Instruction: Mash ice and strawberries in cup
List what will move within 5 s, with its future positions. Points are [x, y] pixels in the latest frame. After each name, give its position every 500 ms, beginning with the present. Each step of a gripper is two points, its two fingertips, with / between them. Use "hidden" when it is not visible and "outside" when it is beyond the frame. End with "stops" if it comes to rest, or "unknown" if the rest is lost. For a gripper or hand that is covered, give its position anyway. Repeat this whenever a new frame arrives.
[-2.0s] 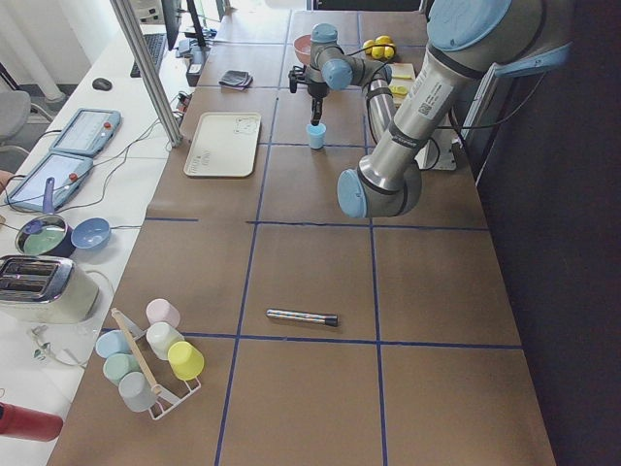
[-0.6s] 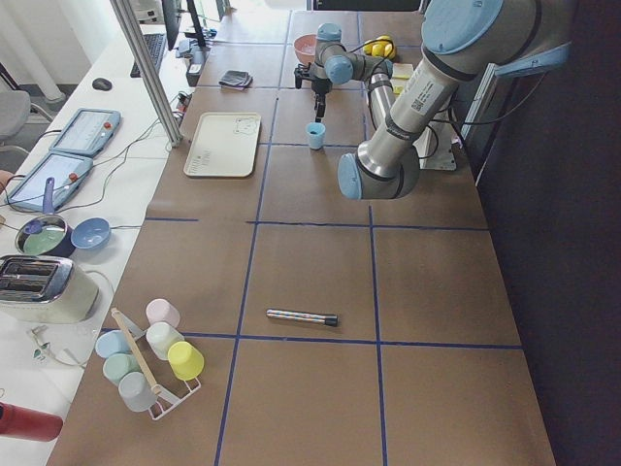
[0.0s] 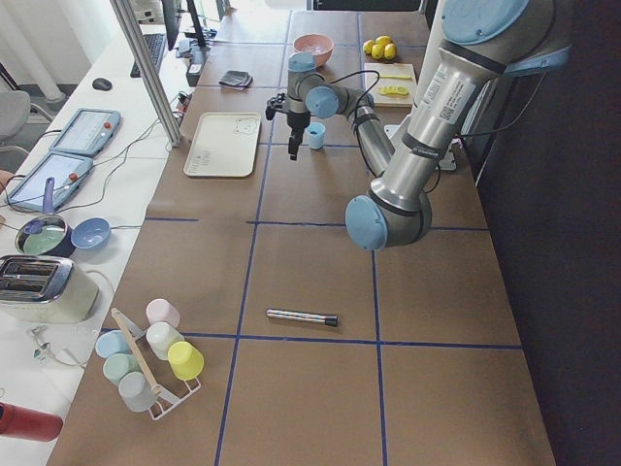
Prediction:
steel muddler with black tip: [303, 317] [303, 317] [303, 317] [303, 317] [303, 317] [303, 317] [302, 316] [300, 309] [293, 275] [279, 209] [265, 143]
robot's left gripper: [293, 161]/[299, 144] [271, 223]/[281, 201] [280, 288]/[291, 260] [274, 326]/[281, 296] [277, 320]/[283, 293] [277, 322]/[284, 295] [279, 321]/[283, 301] [279, 314]/[282, 305] [268, 286]/[270, 278] [237, 199]/[243, 193] [246, 129]/[253, 125]

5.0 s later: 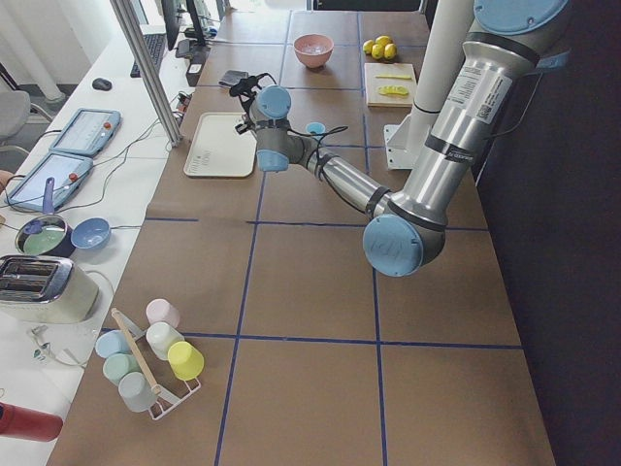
steel muddler with black tip: [264, 139] [280, 120] [296, 101] [306, 95] [310, 103] [314, 110] [316, 115] [310, 103] [302, 89] [301, 93] [299, 106]
robot's left gripper: [248, 126]/[255, 122] [279, 89]/[286, 86] [295, 71]/[302, 69] [301, 79]/[308, 77] [307, 87]/[314, 85] [312, 97]/[319, 95] [315, 101]/[321, 99] [304, 90]/[311, 88] [296, 71]/[303, 69] [294, 62]/[301, 60] [288, 89]/[294, 87]

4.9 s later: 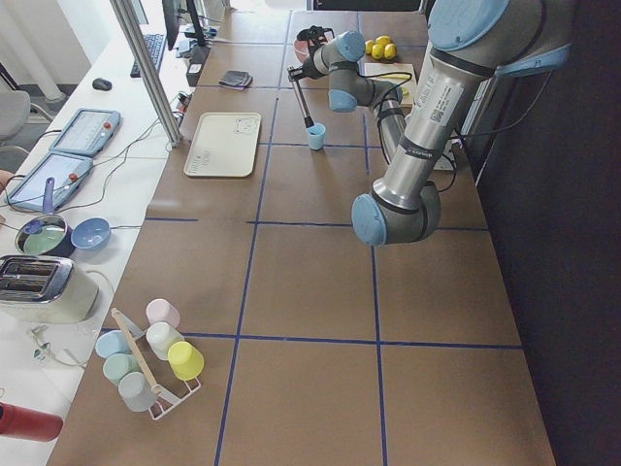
steel muddler with black tip: [301, 97] [292, 140] [289, 186] [299, 234] [302, 268] [302, 294] [302, 317] stops
robot's left gripper: [290, 80]/[296, 78] [277, 123]/[283, 122] [262, 174]/[267, 171] [269, 238]/[272, 232] [283, 273]/[285, 266] [278, 310]/[279, 302] [279, 321]/[280, 313] [280, 320]/[281, 312] [279, 324]/[280, 315] [280, 316]/[285, 292] [266, 327]/[276, 297]

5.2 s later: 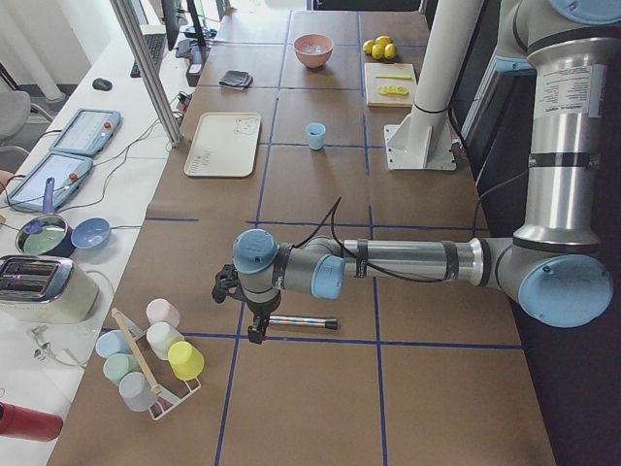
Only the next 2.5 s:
robot's left gripper: [262, 338]/[274, 305] [266, 353]/[276, 316] [272, 348]/[281, 311] [277, 352]/[285, 315] [280, 364]/[288, 327] [284, 366]/[292, 329]

